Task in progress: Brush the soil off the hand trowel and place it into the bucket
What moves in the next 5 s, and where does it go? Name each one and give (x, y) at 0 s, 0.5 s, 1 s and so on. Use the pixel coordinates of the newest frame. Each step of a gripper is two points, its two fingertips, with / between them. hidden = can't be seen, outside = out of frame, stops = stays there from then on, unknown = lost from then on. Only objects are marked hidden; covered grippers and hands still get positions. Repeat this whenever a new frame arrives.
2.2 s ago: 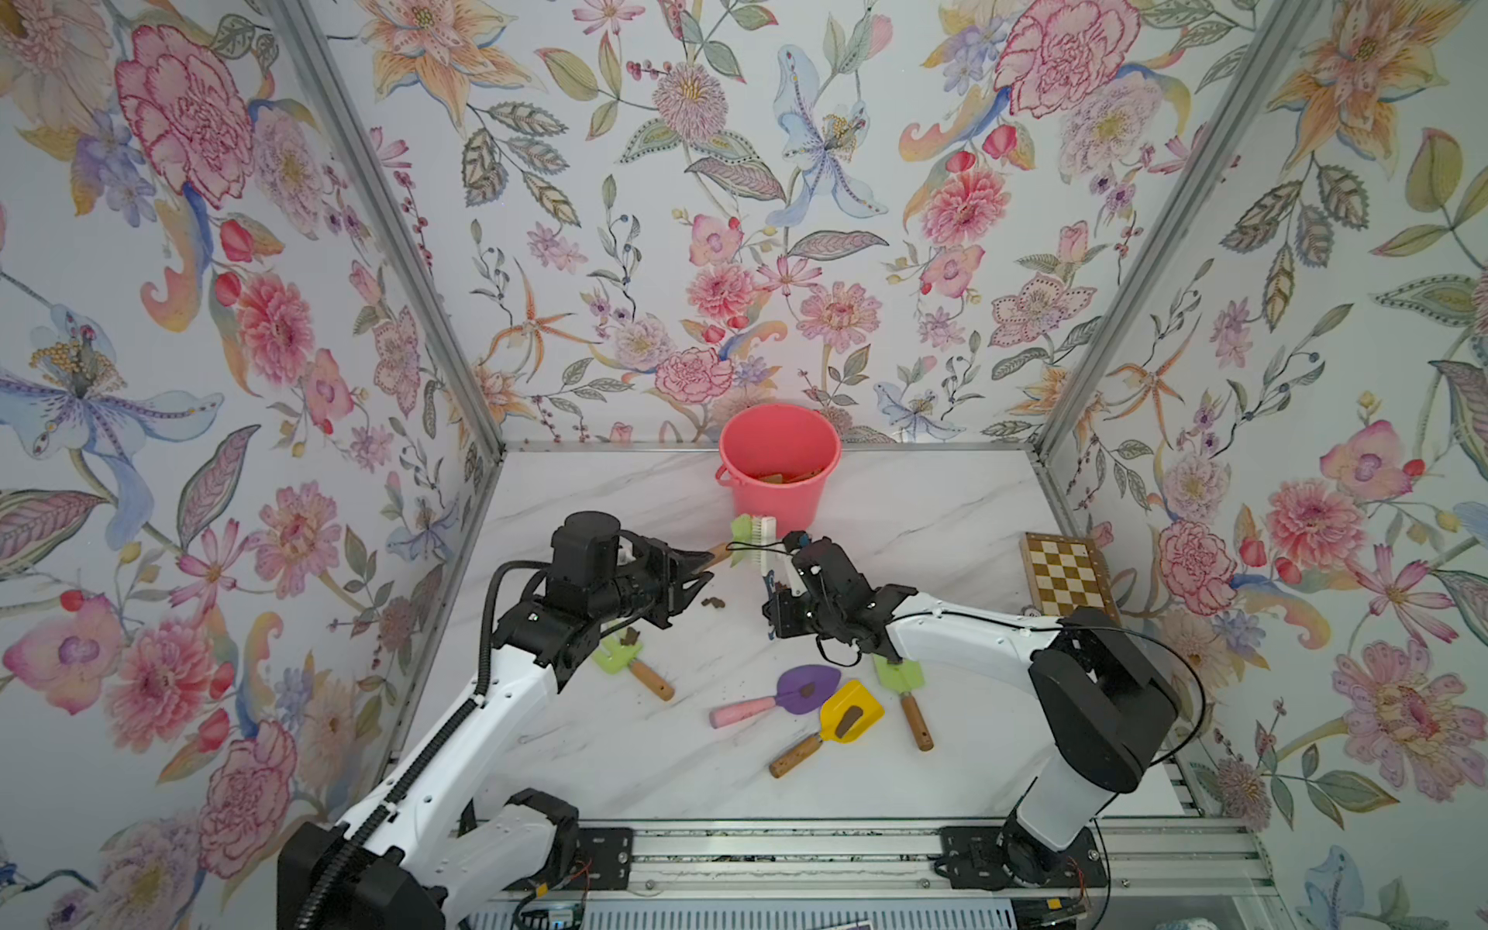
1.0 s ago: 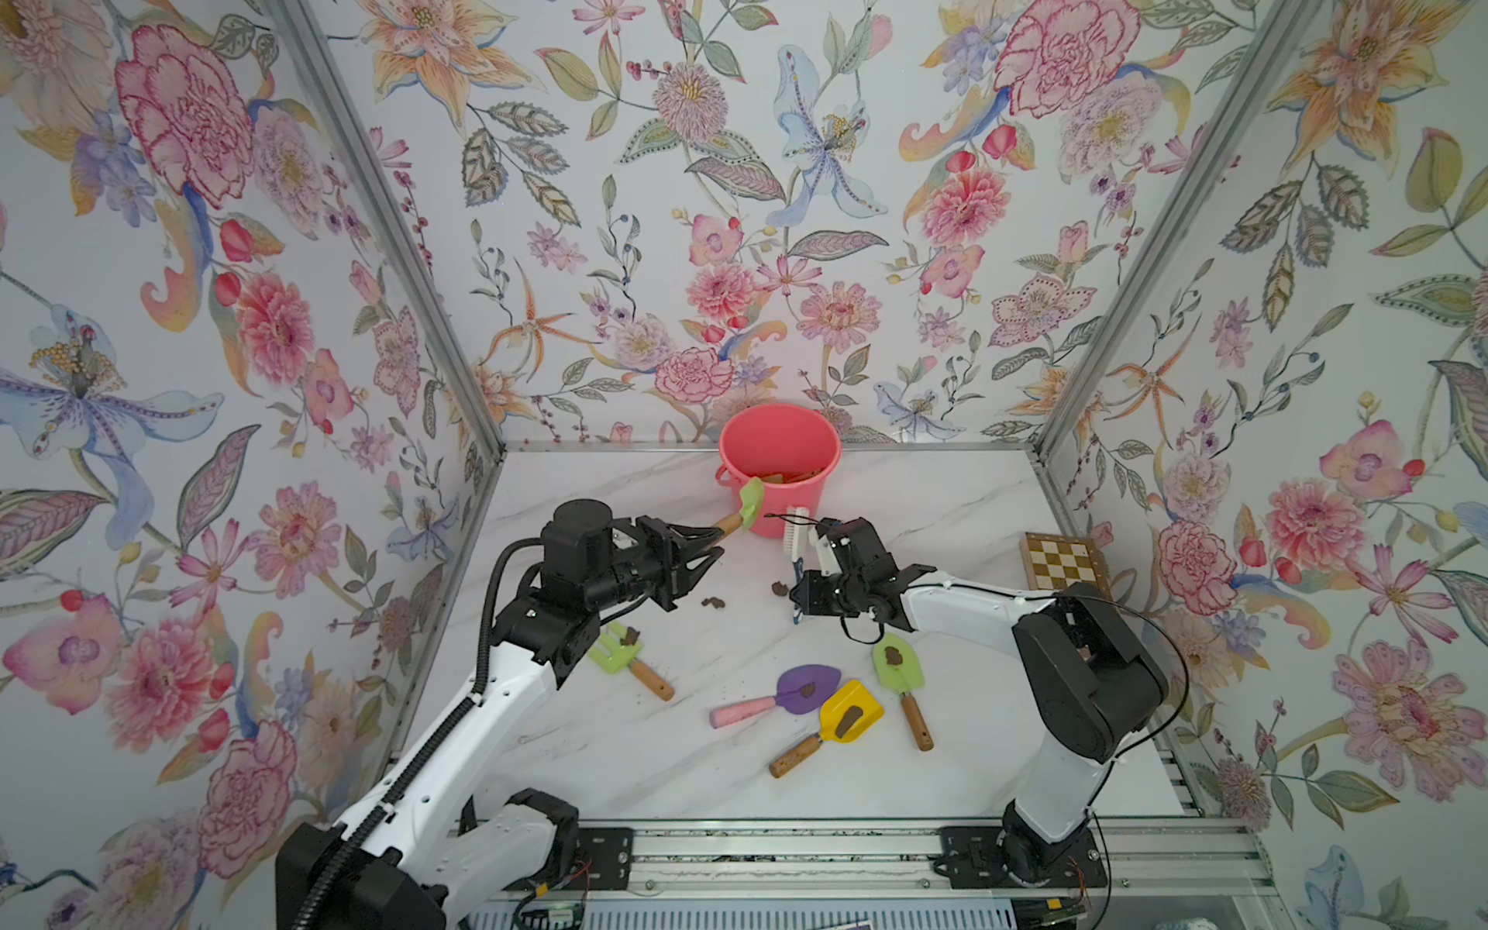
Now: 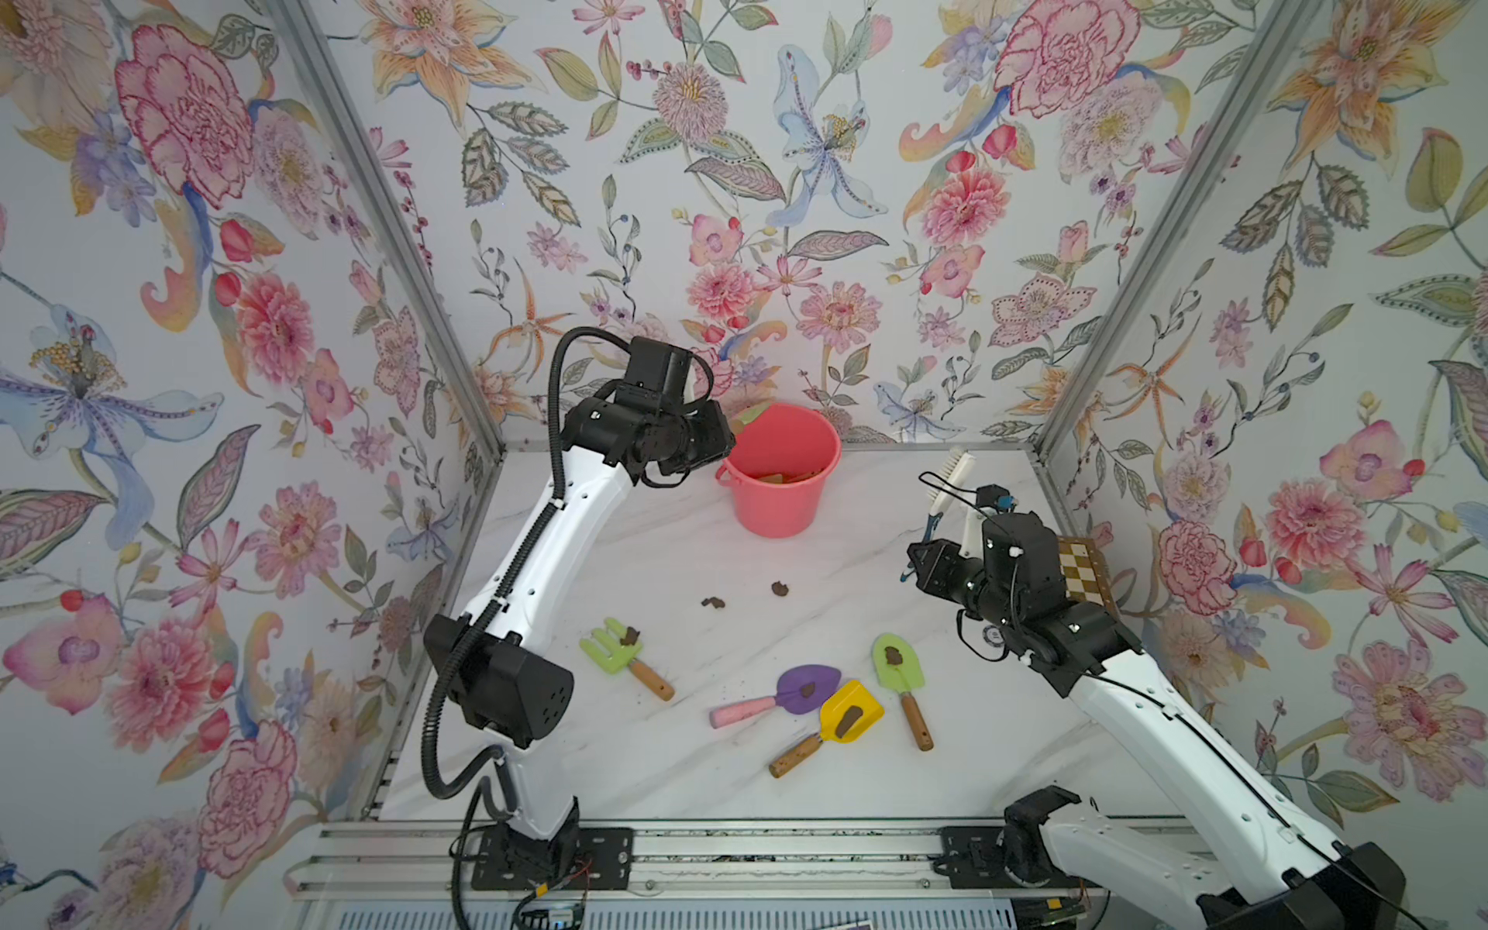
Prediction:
green trowel with wooden handle: (732, 425) (745, 451) (765, 474) stops
white brush with blue handle: (937, 514) (966, 554) (938, 530) (922, 512) (928, 520) (928, 531) (927, 538) (923, 545) (907, 552) (878, 567) (794, 614)
left gripper: (728, 428)/(732, 444) (742, 446)/(743, 462) (757, 457)/(757, 475) (765, 449)/(765, 474) (782, 453)/(778, 486) (782, 651)/(770, 689) (759, 694)/(771, 718) (755, 701)/(765, 715) (754, 708)/(763, 719) (755, 694)/(767, 701) (750, 639)/(762, 648)
right gripper: (911, 549)/(916, 565) (935, 587)/(940, 604) (912, 563)/(917, 579) (898, 545)/(903, 561) (905, 553)/(909, 569) (907, 563)/(911, 580) (906, 569)/(911, 585) (903, 578)/(907, 594) (888, 585)/(893, 601) (864, 598)/(871, 612) (796, 635)/(805, 647)

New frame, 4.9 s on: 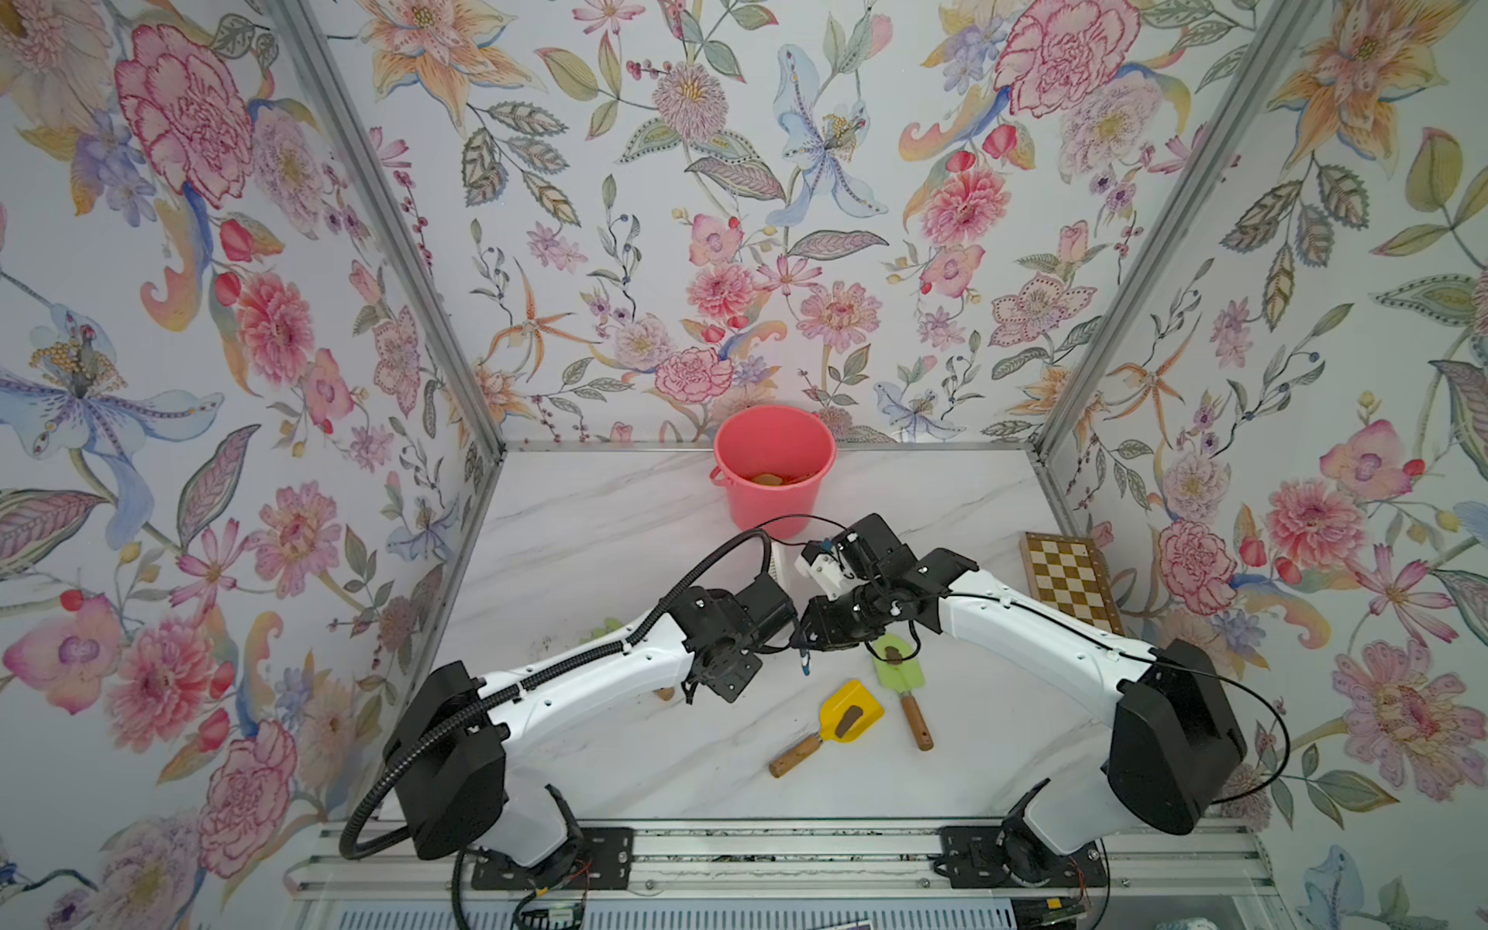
purple trowel with pink handle: hidden hidden hidden hidden hidden (712, 585) (726, 555) (734, 535) (741, 520) (741, 509) (750, 463)
white brush with blue handle: (795, 611) (788, 628) (804, 614) (786, 616) (795, 597) (796, 561) (773, 563) (786, 556) (795, 545) (779, 529) (812, 502)
left gripper: (751, 639)/(763, 649) (746, 637)/(758, 646) (742, 632)/(753, 642) (738, 629)/(750, 639) (718, 613)/(726, 626) (703, 587)/(704, 604) (718, 563)/(716, 582) (728, 544)/(726, 565) (734, 536)/(732, 557) (738, 524)/(737, 545) (744, 482)/(737, 500)
right gripper: (797, 632)/(807, 644) (784, 651)/(795, 663) (809, 635)/(821, 644) (785, 635)/(797, 645) (795, 618)/(805, 629) (795, 589)/(804, 602) (769, 597)/(778, 611) (779, 588)/(788, 602) (789, 575)/(798, 588) (773, 564)/(783, 578) (805, 539)/(814, 553)

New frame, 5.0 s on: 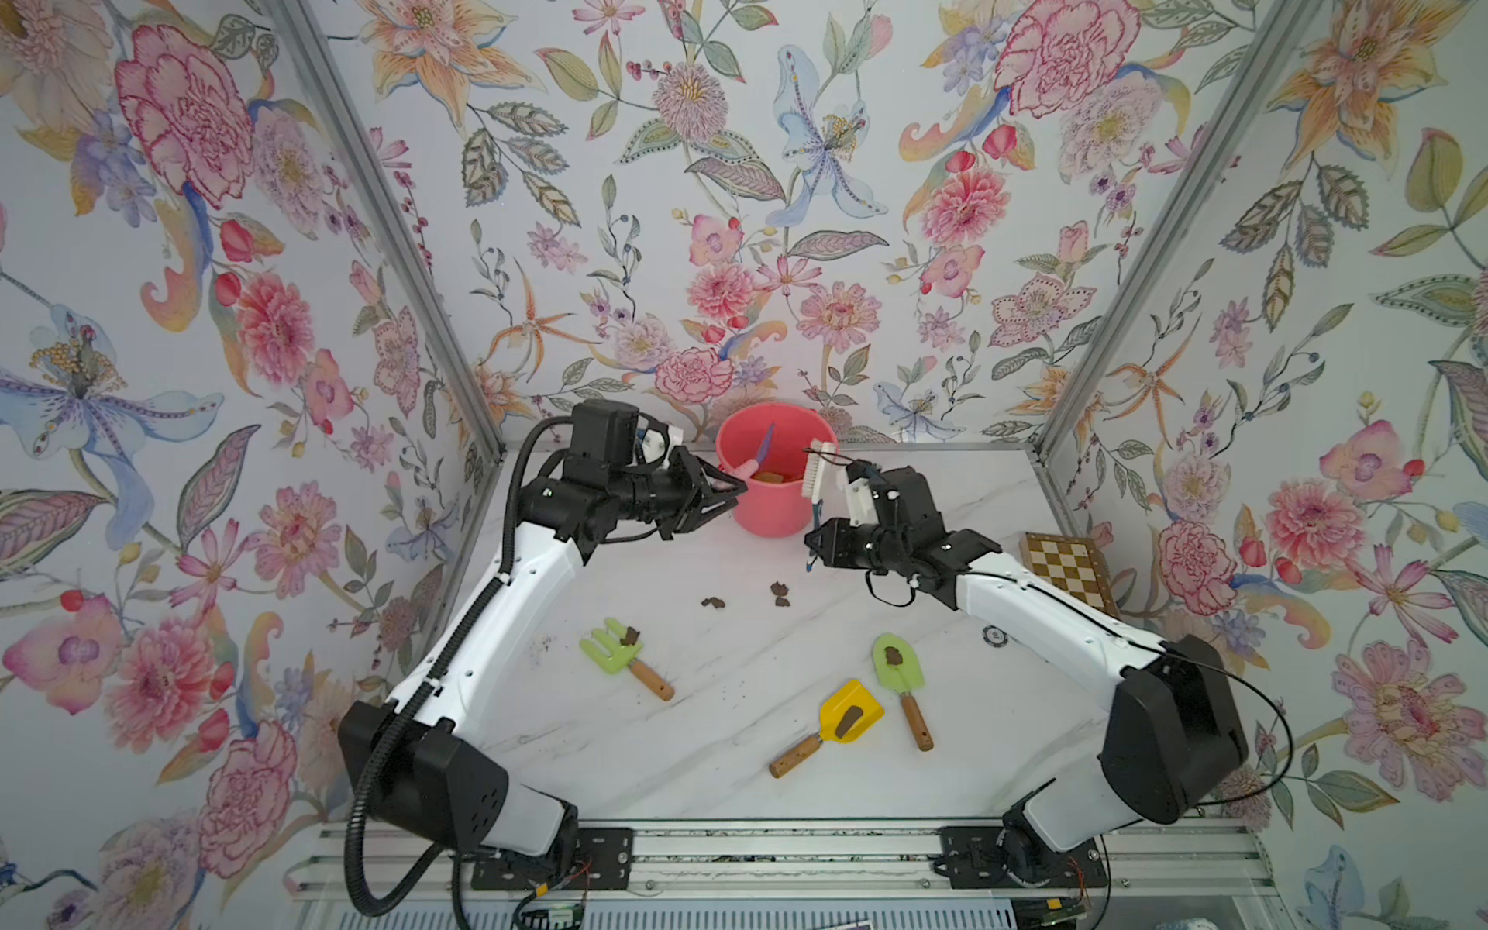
yellow trowel with wooden handle: (832, 725) (832, 725) (832, 725) (832, 725) (832, 725) (832, 725) (832, 725) (832, 725) (832, 725) (828, 719) (795, 672)
white brush with blue handle: (814, 500) (907, 495) (953, 525) (959, 530) (958, 530) (950, 534) (950, 543) (958, 554) (967, 560) (965, 560) (949, 556)
left gripper: (744, 479)/(737, 498) (739, 442)/(744, 456) (753, 456)/(756, 472) (759, 452)/(762, 476) (784, 441)/(783, 475) (812, 480)/(798, 523) (830, 627)/(814, 669) (815, 717)/(817, 749) (796, 742)/(809, 764) (799, 737)/(808, 751) (774, 684)/(786, 695)
right gripper: (807, 537)/(816, 551) (884, 535)/(888, 551) (925, 563)/(930, 579) (932, 567)/(936, 583) (930, 567)/(935, 584) (924, 569)/(929, 586) (924, 577)/(929, 594) (931, 589)/(936, 605) (939, 595)/(944, 611) (935, 595)/(940, 611) (923, 591)/(928, 607)

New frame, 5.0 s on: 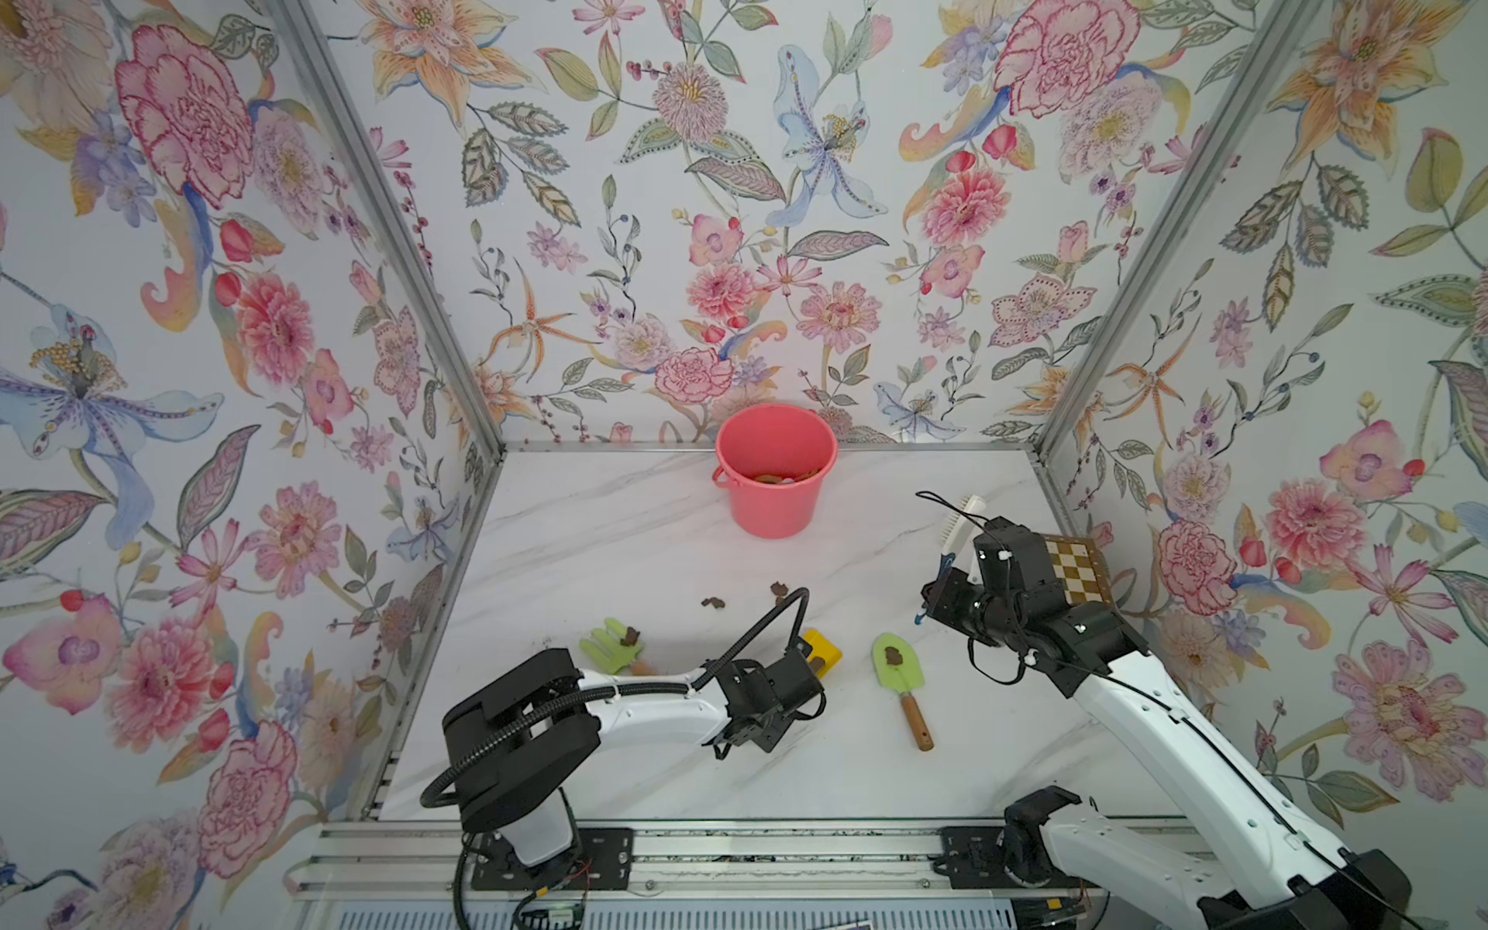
yellow trowel with wooden handle: (795, 672) (789, 664) (781, 659) (777, 648) (774, 637) (767, 642) hidden hidden hidden hidden hidden
white brush with blue handle: (949, 556) (926, 554) (910, 550) (865, 587) (816, 632) (814, 629) (803, 629) (797, 625) (816, 596) (785, 610) (812, 586)
left gripper: (774, 684)/(786, 695) (766, 675)/(778, 687) (759, 674)/(771, 686) (758, 659)/(770, 671) (758, 642)/(769, 654) (751, 645)/(762, 657) (747, 645)/(759, 656) (746, 641)/(758, 653) (744, 632)/(756, 644) stops
right gripper: (923, 591)/(928, 607) (907, 586)/(911, 603) (893, 584)/(898, 600) (854, 617)/(862, 630) (811, 655)/(823, 665) (810, 652)/(823, 661) (800, 651)/(814, 660) (795, 648)/(809, 657) (818, 622)/(832, 629) (785, 631)/(799, 640) (813, 609)/(827, 619)

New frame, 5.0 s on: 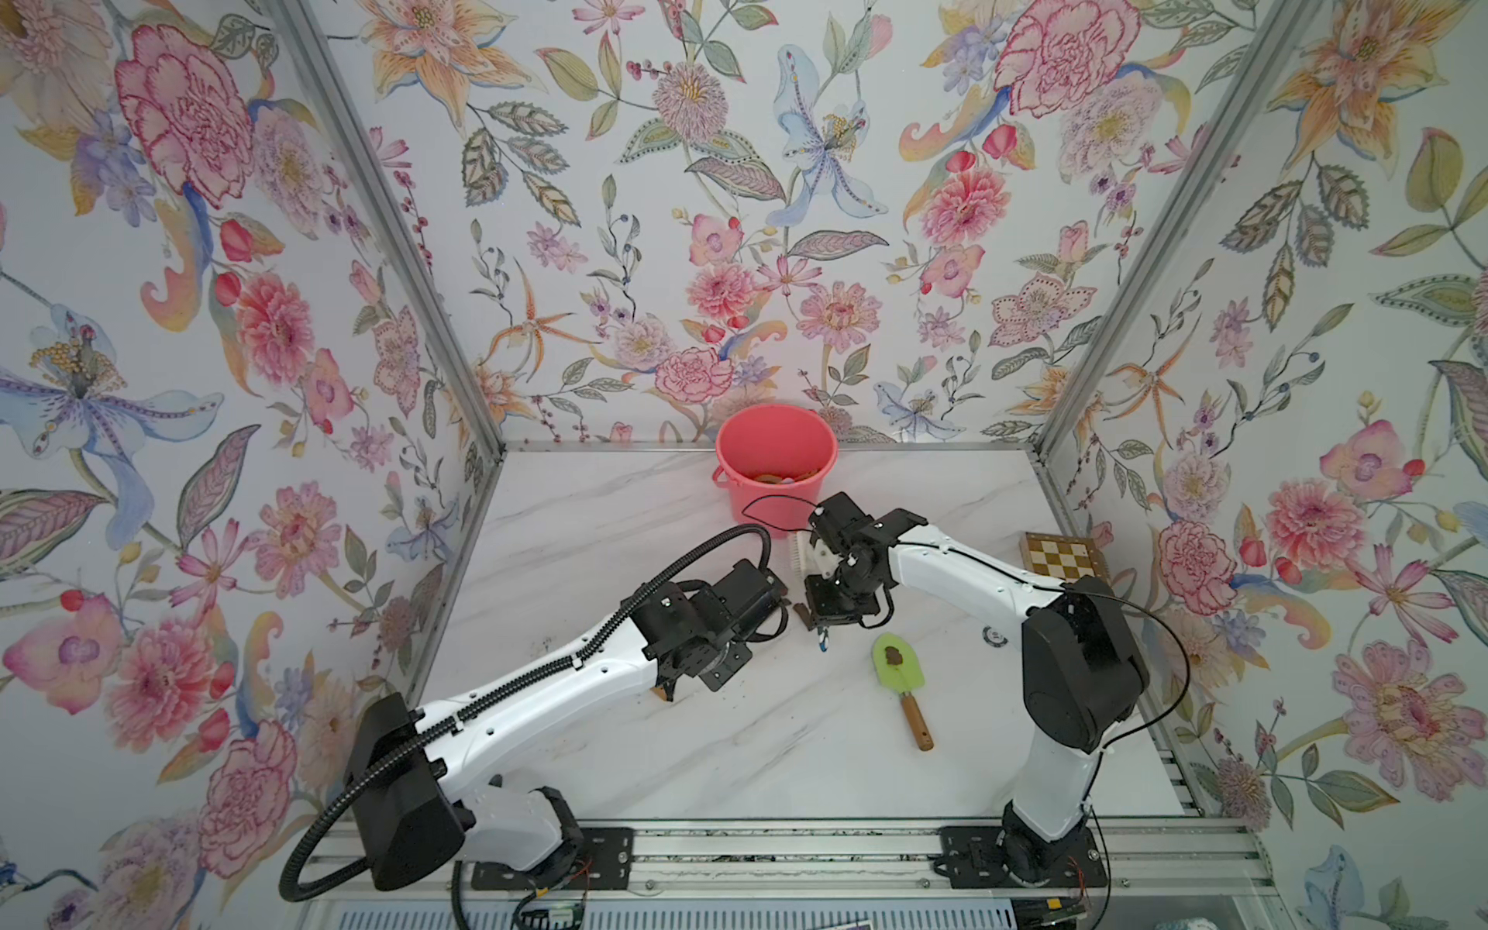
yellow trowel with wooden handle: hidden (725, 597) (745, 570) (759, 540) (762, 529) (767, 536) (766, 543) (761, 525) (762, 472) stops
white brush with blue handle: (809, 588) (839, 558) (833, 559) (806, 572) (791, 572) (799, 554) (802, 543) (839, 514) (899, 516) (932, 528) (953, 542)
left gripper: (744, 623)/(756, 635) (716, 598)/(719, 617) (743, 577)/(743, 595) (752, 547)/(752, 566) (755, 538)/(755, 558) (761, 545)/(759, 565) (759, 554)/(759, 573) (760, 541)/(754, 558) (764, 487)/(759, 503) (773, 477)/(766, 492) (775, 474)/(768, 490)
right gripper: (811, 611)/(825, 621) (834, 587)/(845, 599) (825, 594)/(834, 608) (802, 606)/(812, 619) (789, 600)/(801, 612) (791, 587)/(801, 600) (795, 578)/(804, 590) (825, 543)/(834, 557) (877, 550)/(883, 565) (905, 563)/(910, 579) (924, 576)/(929, 592)

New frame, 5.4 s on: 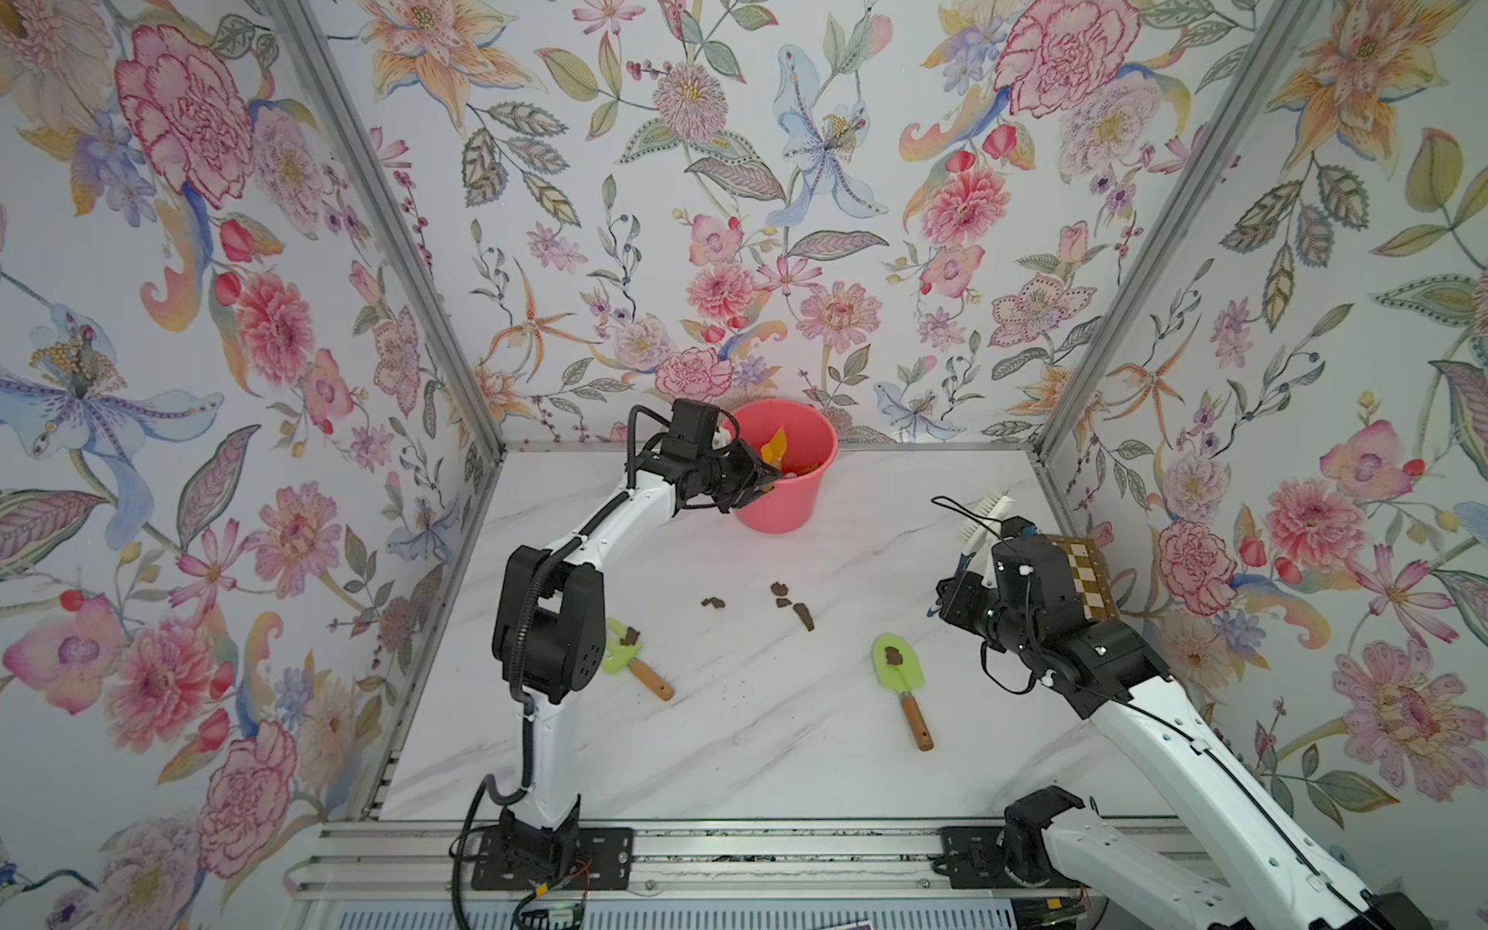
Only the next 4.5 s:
white brush with blue handle: (970, 553) (970, 556) (971, 560) (972, 563) (974, 568) (987, 573) (1034, 576) (1056, 577) (1042, 584) (1007, 593)
left gripper: (777, 472)/(770, 488) (784, 456)/(777, 477) (792, 441)/(783, 467) (800, 425)/(790, 456) (846, 497)/(843, 552) (926, 620)/(926, 665) (935, 690)/(918, 711) (925, 714)/(909, 721) (907, 714)/(893, 714) (886, 711)/(872, 709)
right gripper: (939, 586)/(944, 602) (940, 590)/(945, 606) (941, 594)/(945, 610) (942, 598)/(946, 614) (945, 605)/(952, 621) (959, 609)/(966, 625) (1004, 609)/(1011, 625) (1025, 609)/(1032, 625) (1009, 616)/(1016, 632) (979, 623)/(986, 639)

